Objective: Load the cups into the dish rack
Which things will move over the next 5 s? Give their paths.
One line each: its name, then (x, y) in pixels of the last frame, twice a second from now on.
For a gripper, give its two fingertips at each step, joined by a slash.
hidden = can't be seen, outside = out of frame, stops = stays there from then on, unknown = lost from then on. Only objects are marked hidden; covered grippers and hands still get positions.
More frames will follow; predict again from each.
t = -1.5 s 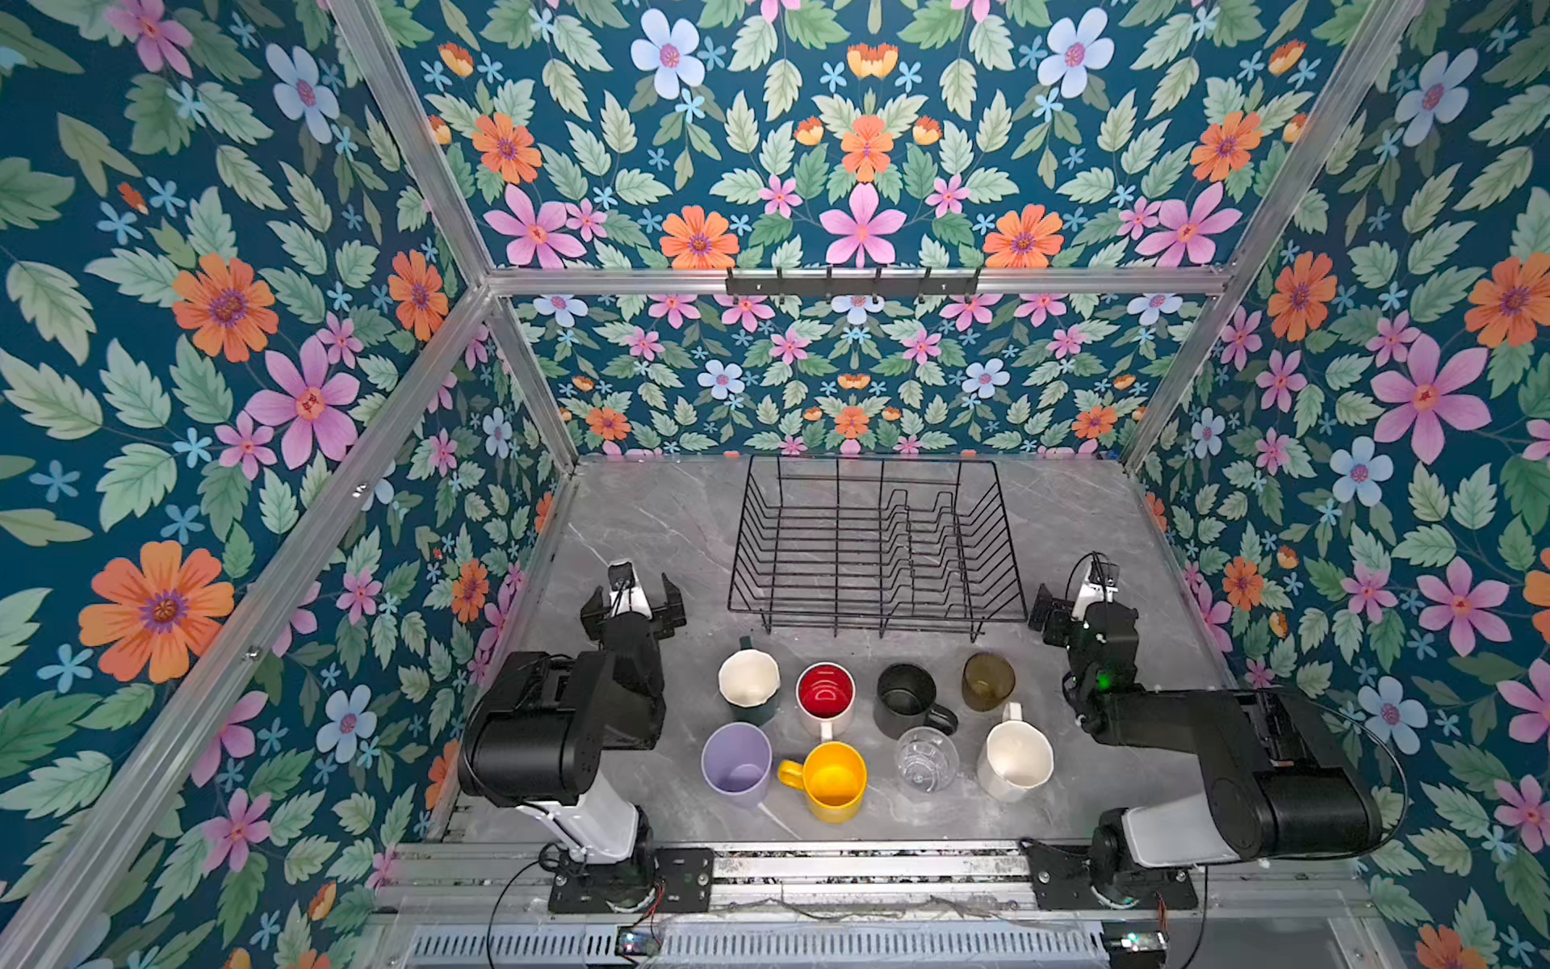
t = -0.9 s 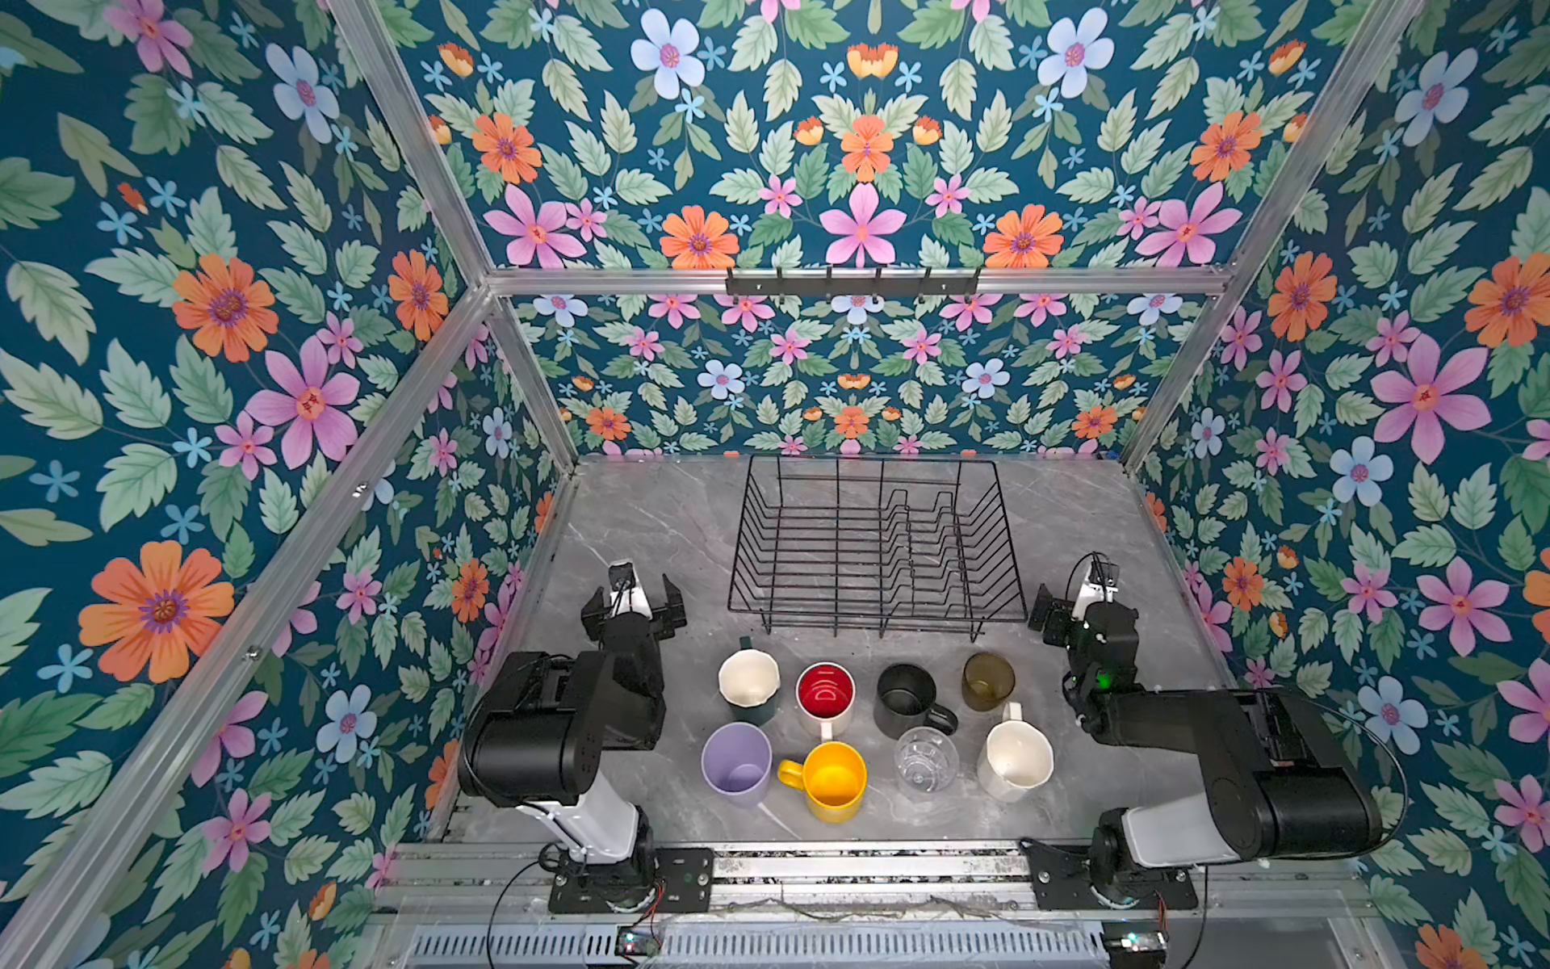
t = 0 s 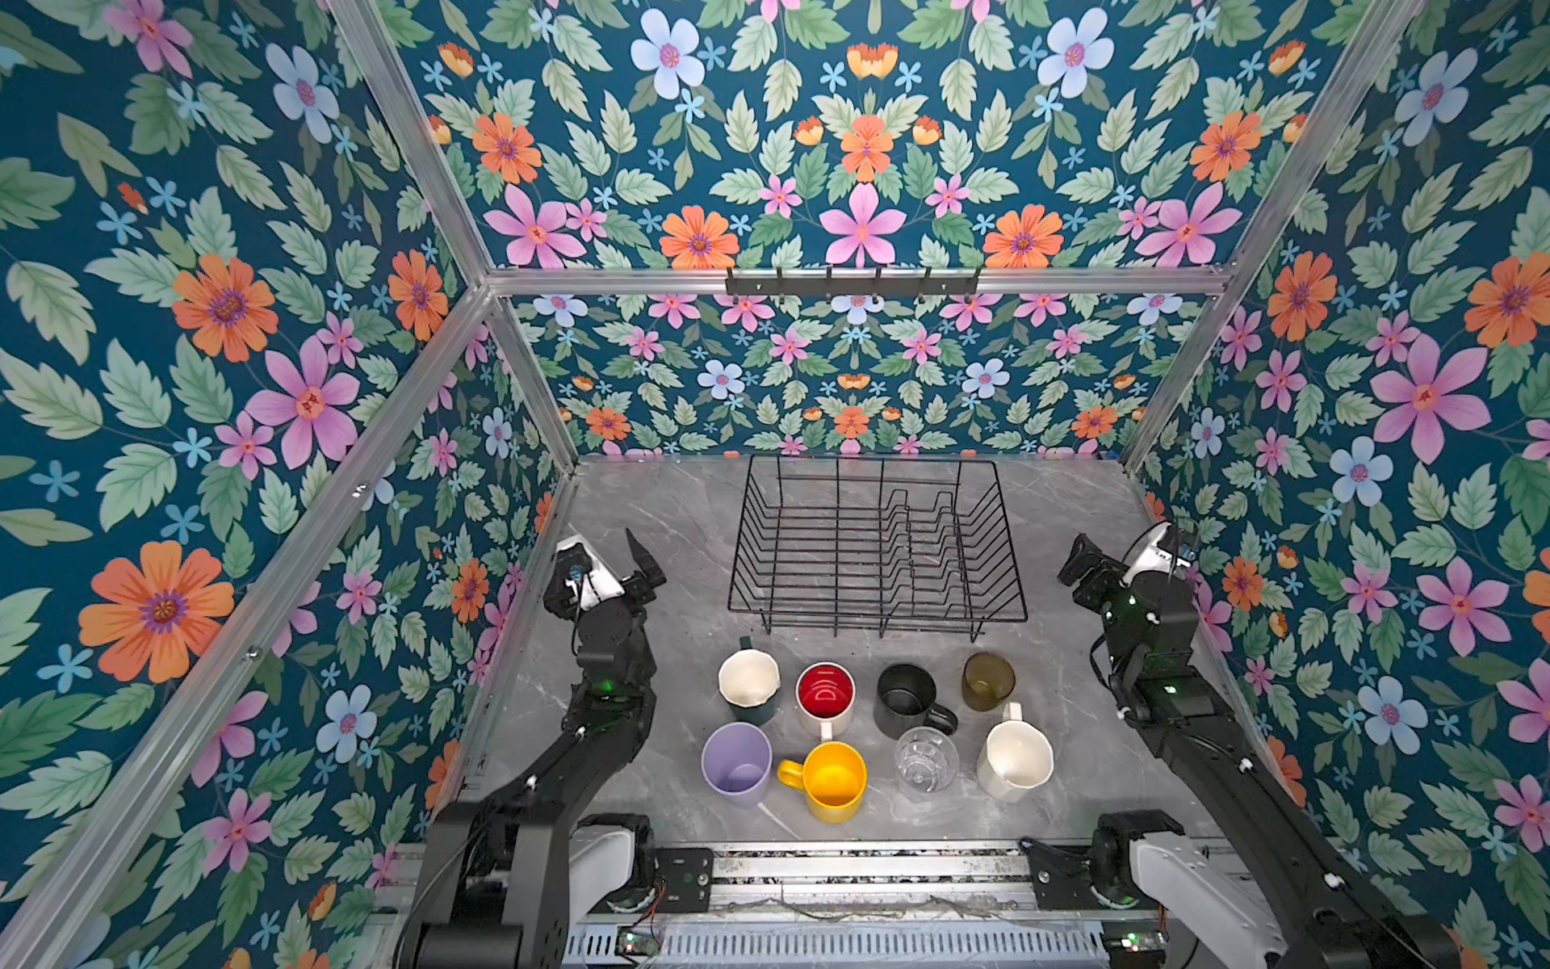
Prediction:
robot's left gripper: (557, 563)/(620, 533) (583, 588)/(636, 558) (641, 691)/(683, 666) (660, 748)/(697, 726) (665, 758)/(701, 740) (669, 758)/(704, 743) (673, 750)/(706, 737) (683, 746)/(716, 737) (703, 750)/(731, 747) (712, 749)/(716, 748) (707, 752)/(710, 752)
robot's right gripper: (1079, 539)/(1138, 567) (1083, 539)/(1130, 570) (1032, 568)/(1086, 590) (1018, 575)/(1070, 594) stops

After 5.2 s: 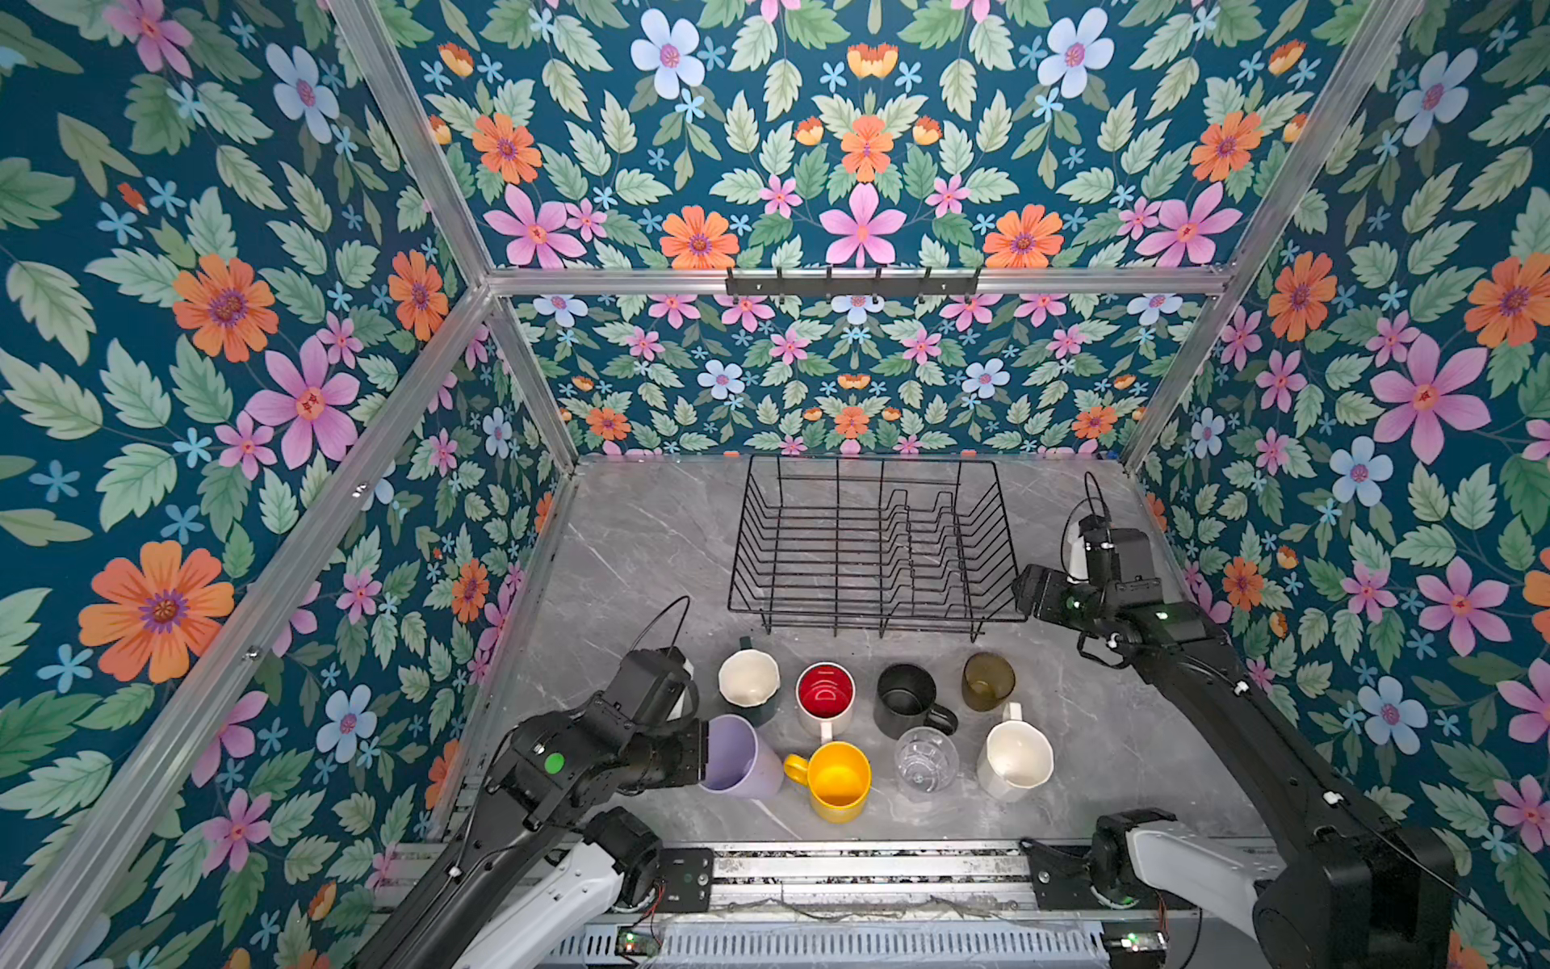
lavender plastic cup: (739, 758) (790, 701) (842, 644) (856, 592) (867, 583) (862, 576) (869, 584) stops
robot's left gripper: (705, 756)/(707, 756) (726, 718)/(728, 718) (797, 630)/(798, 630) (820, 581)/(821, 581) stops
robot's right gripper: (1014, 585)/(1067, 600) (1010, 567)/(1059, 581) (971, 539)/(989, 545) (960, 554)/(955, 554) (940, 577)/(929, 572) (916, 581)/(907, 571) (911, 575)/(909, 568) (953, 573)/(949, 563) (932, 591)/(925, 579) (908, 589)/(900, 578) (887, 594)/(879, 584)

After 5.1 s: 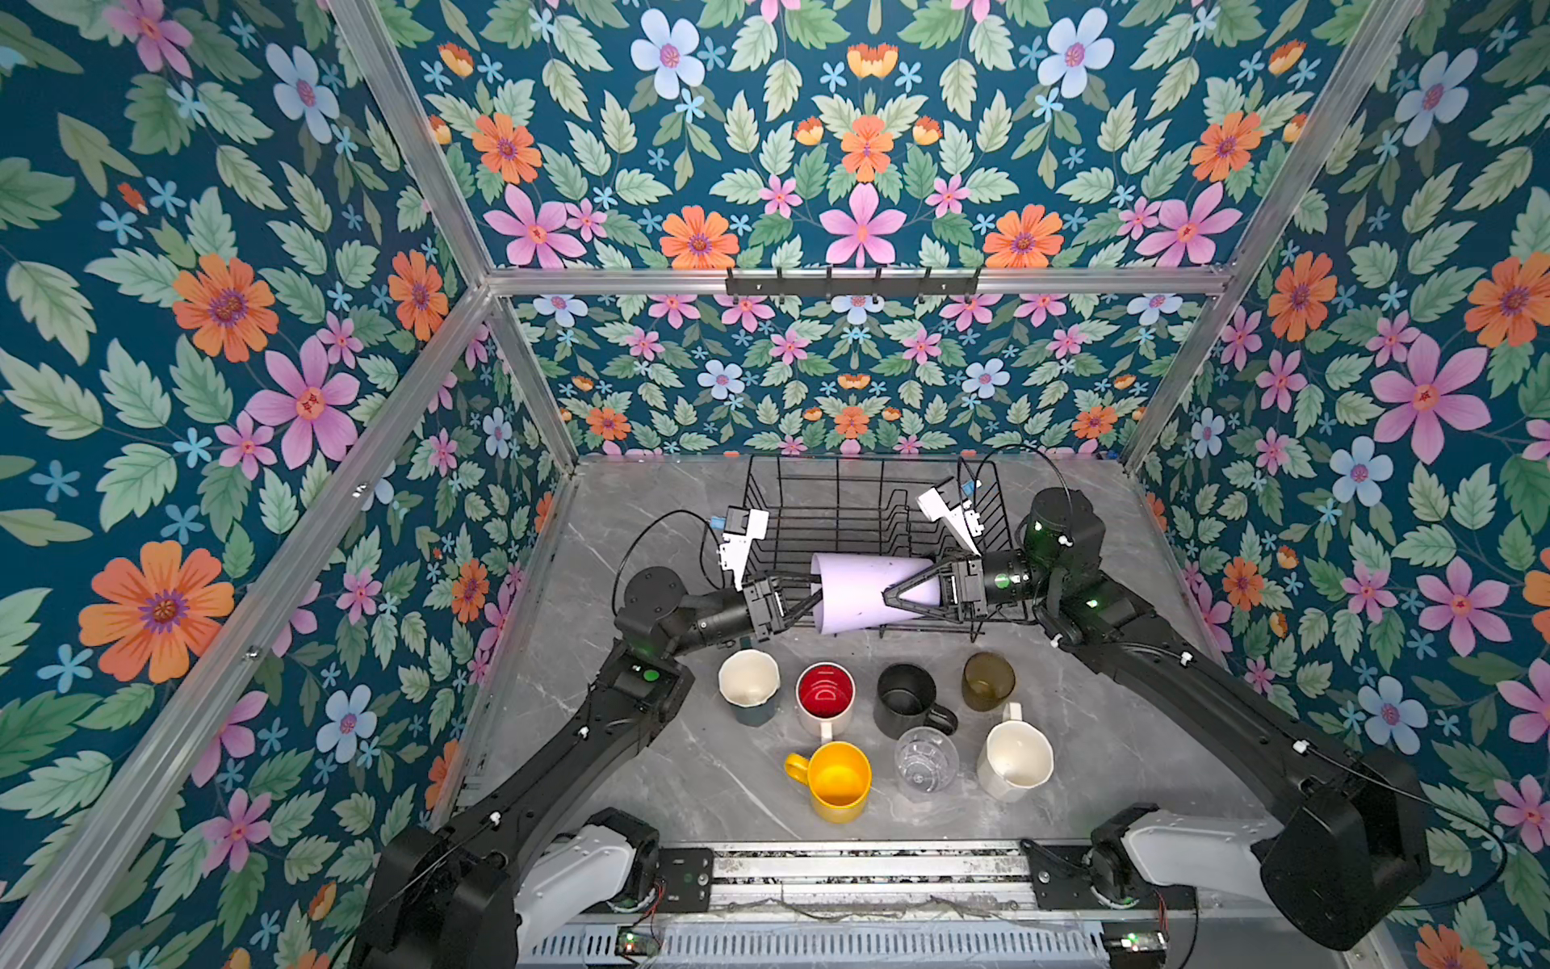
lavender plastic cup: (874, 589) (874, 591) (904, 563) (937, 532) (973, 499) (972, 486) (959, 488) (953, 497) stops
robot's left gripper: (832, 578)/(832, 578) (832, 579)/(833, 579) (832, 576)/(833, 577) (792, 559)/(820, 566) (693, 575)/(750, 569) (649, 594)/(714, 584) (630, 613)/(696, 600) (631, 618)/(697, 606) (631, 619)/(697, 607) (629, 624)/(695, 610) (605, 646)/(670, 625)
robot's right gripper: (886, 595)/(877, 585) (881, 597)/(875, 591) (890, 585)/(883, 581) (952, 530)/(959, 530) (983, 504)/(1021, 508) (968, 485)/(1008, 483) (952, 488)/(990, 481) (943, 500)/(979, 491) (938, 509)/(973, 499) (932, 511)/(977, 498) (937, 488)/(991, 478)

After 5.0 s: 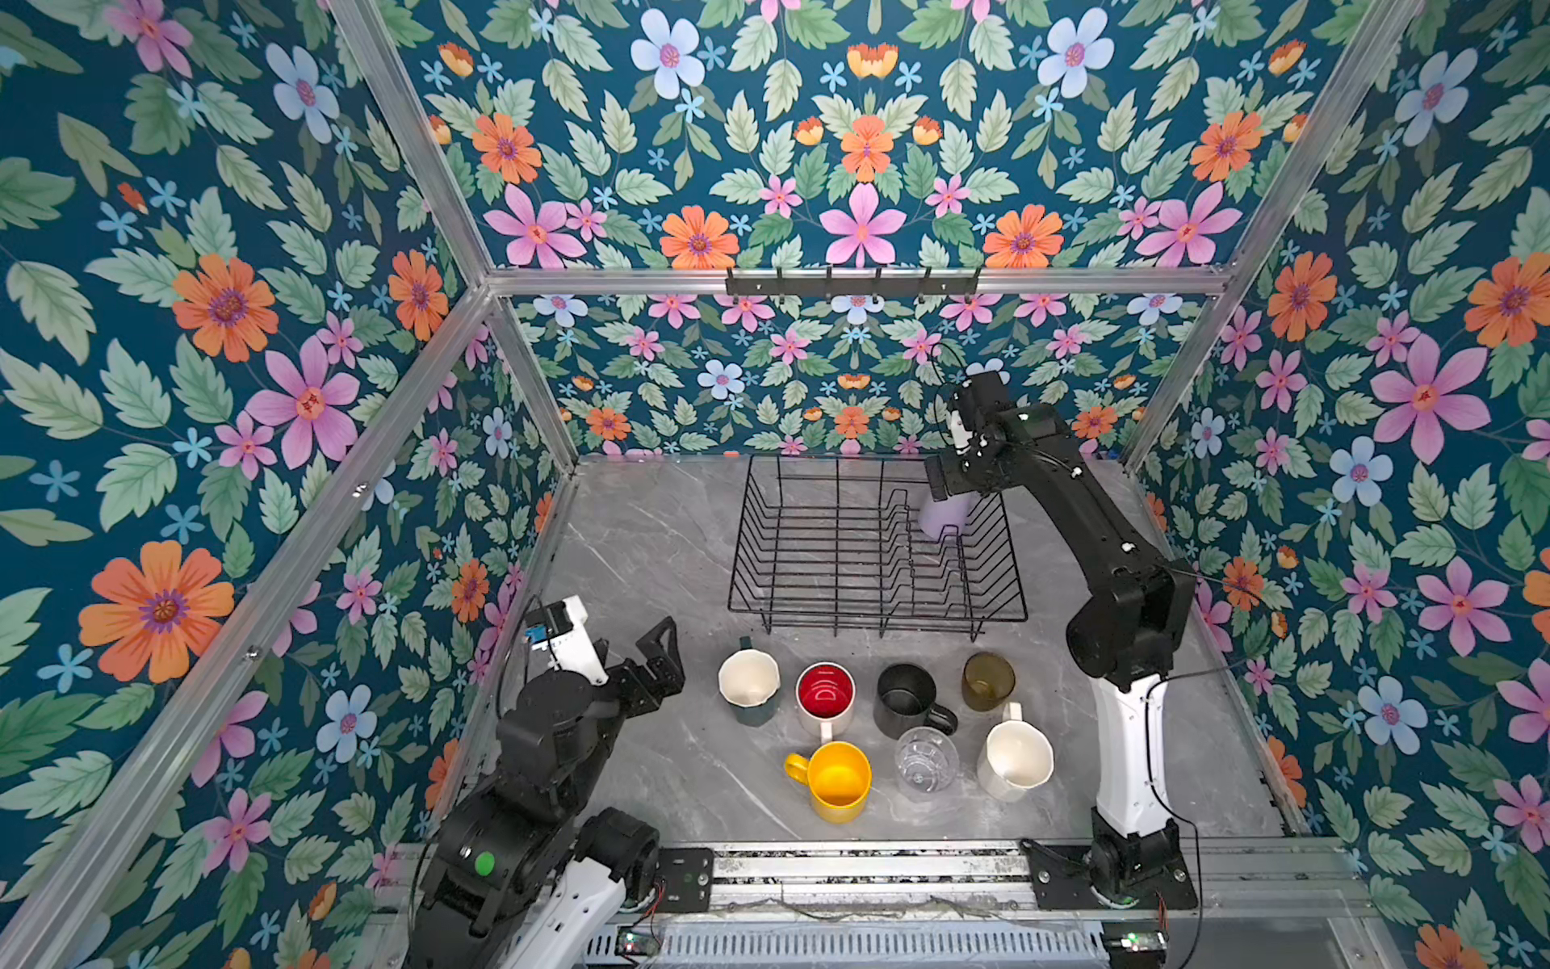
dark green mug with cream interior: (751, 686) (751, 686) (751, 686) (751, 686) (751, 686) (751, 686) (752, 686) (751, 686) (747, 668) (775, 639) (826, 619)
robot's left gripper: (608, 643)/(673, 623) (614, 673)/(674, 650) (678, 698)/(724, 680) (694, 708)/(733, 692) (712, 699)/(750, 686) (713, 693)/(748, 681) (720, 694)/(746, 686) (728, 696)/(735, 694) (721, 689)/(725, 688) (738, 645)/(741, 644) (808, 611)/(811, 612)
robot's right gripper: (936, 488)/(991, 478) (933, 522)/(989, 518) (954, 568)/(1010, 566) (961, 591)/(1017, 588) (955, 602)/(1010, 598) (945, 604)/(997, 600) (947, 604)/(998, 600) (948, 605)/(999, 601) (945, 604)/(995, 599) (918, 590)/(949, 585) (913, 594)/(918, 580)

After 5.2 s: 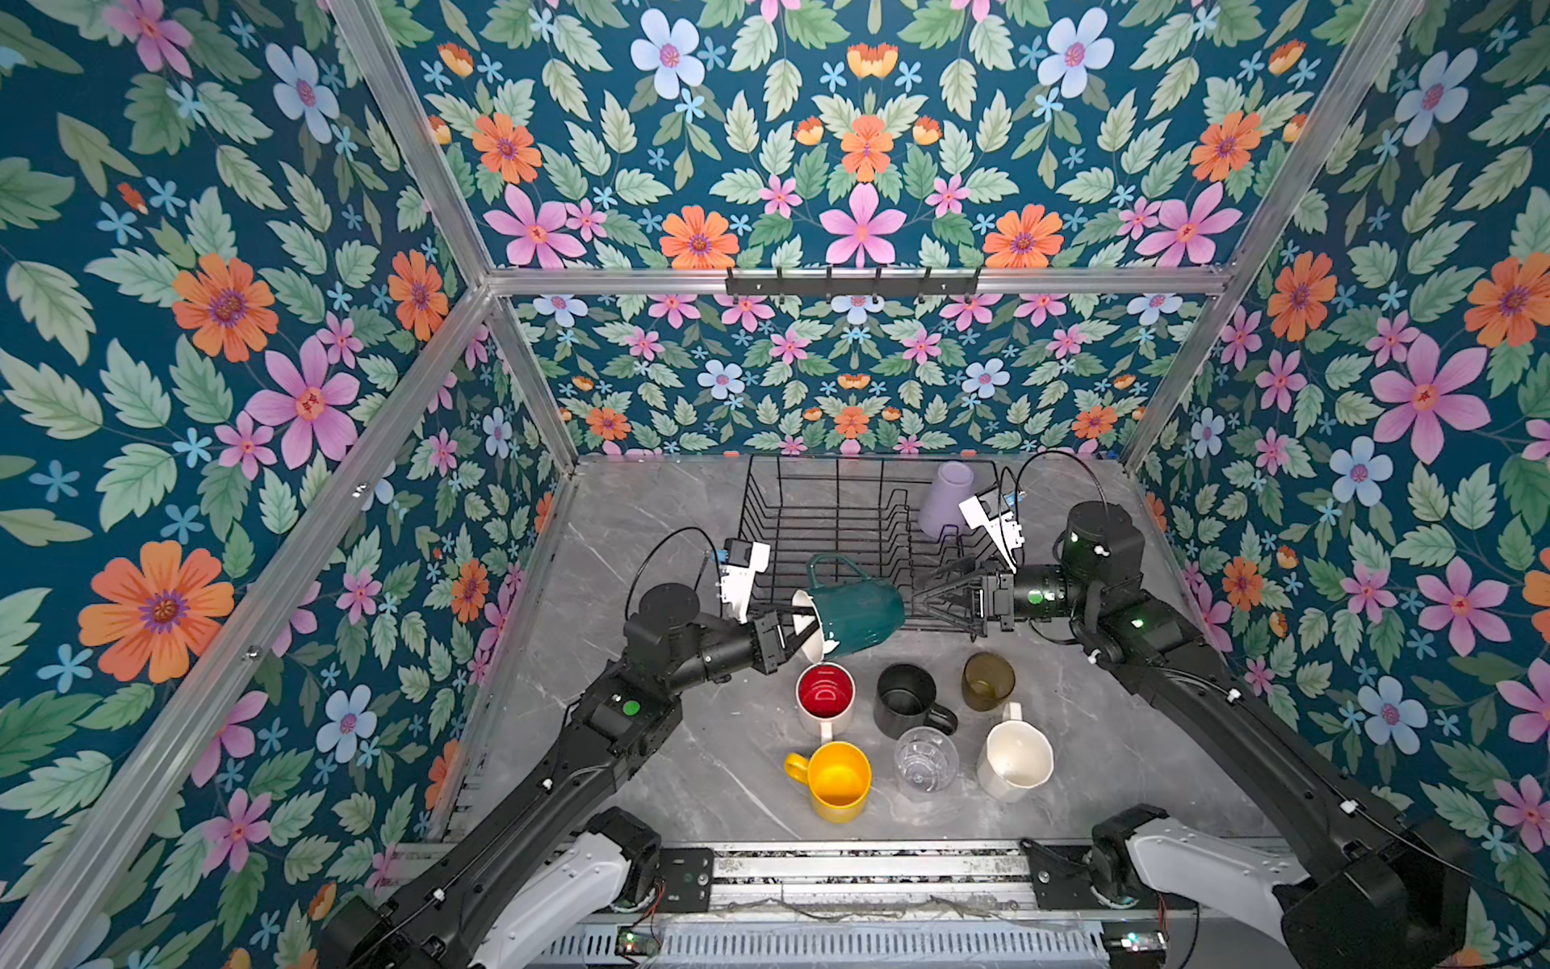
dark green mug with cream interior: (848, 613) (857, 612) (851, 607) (852, 610) (857, 613) (860, 613) (863, 614) (864, 615) (863, 613) (872, 593) (899, 565)
robot's left gripper: (822, 611)/(824, 611) (834, 608)/(835, 609) (829, 606)/(831, 606) (829, 606)/(830, 607) (832, 607)/(834, 608) (836, 608)/(837, 609) (837, 609)/(839, 609) (841, 610)/(842, 611) (841, 611)/(842, 611) (826, 598)/(842, 607) (782, 592)/(819, 597)
robot's right gripper: (914, 600)/(914, 583) (905, 622)/(896, 600) (884, 612)/(885, 592) (906, 598)/(911, 583) (910, 606)/(908, 590) (876, 618)/(872, 601) (860, 625)/(856, 607) (862, 628)/(855, 612) (862, 628)/(853, 613) (861, 610)/(857, 598) (900, 576)/(909, 565)

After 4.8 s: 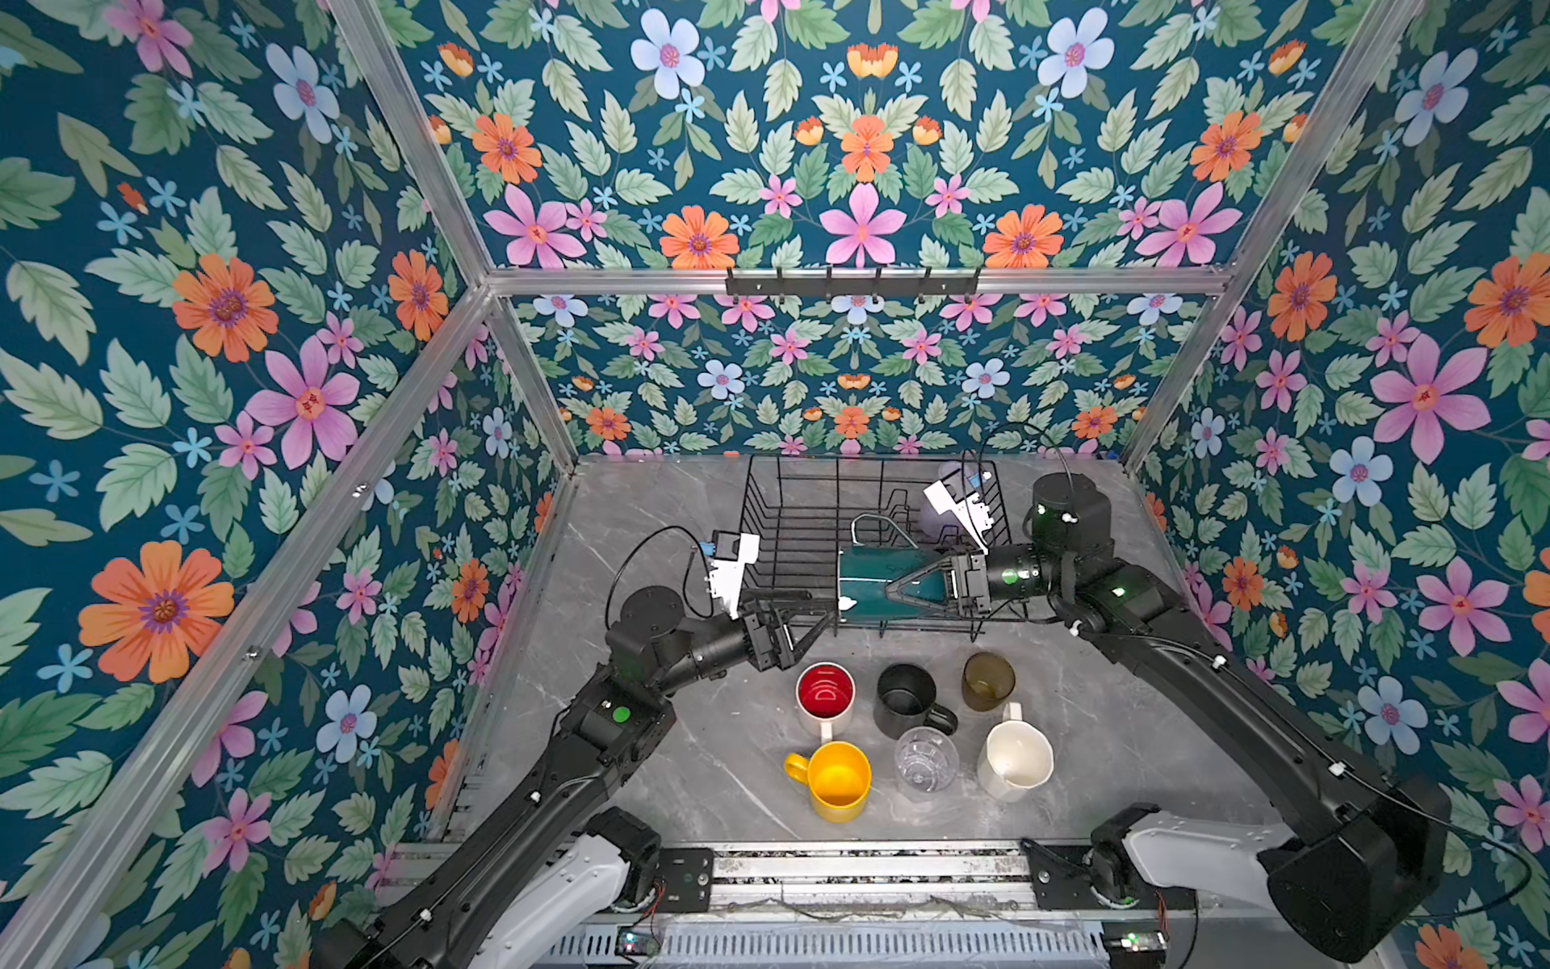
dark green mug with cream interior: (891, 577) (910, 547) (920, 517) (917, 502) (918, 494) (916, 498) (910, 504) (908, 509) (905, 514) stops
robot's left gripper: (806, 593)/(834, 605) (736, 591)/(781, 587) (683, 610)/(732, 598) (666, 622)/(716, 609) (659, 627)/(709, 612) (656, 628)/(707, 612) (653, 630)/(704, 613) (652, 632)/(703, 615) (649, 636)/(701, 618) stops
robot's right gripper: (888, 588)/(889, 577) (904, 555)/(933, 546) (908, 528)/(950, 513) (898, 509)/(937, 486) (904, 503)/(941, 478) (905, 513)/(940, 488) (897, 517)/(929, 490) (895, 523)/(926, 497) (891, 526)/(922, 501) (884, 529)/(916, 501) (878, 523)/(918, 492)

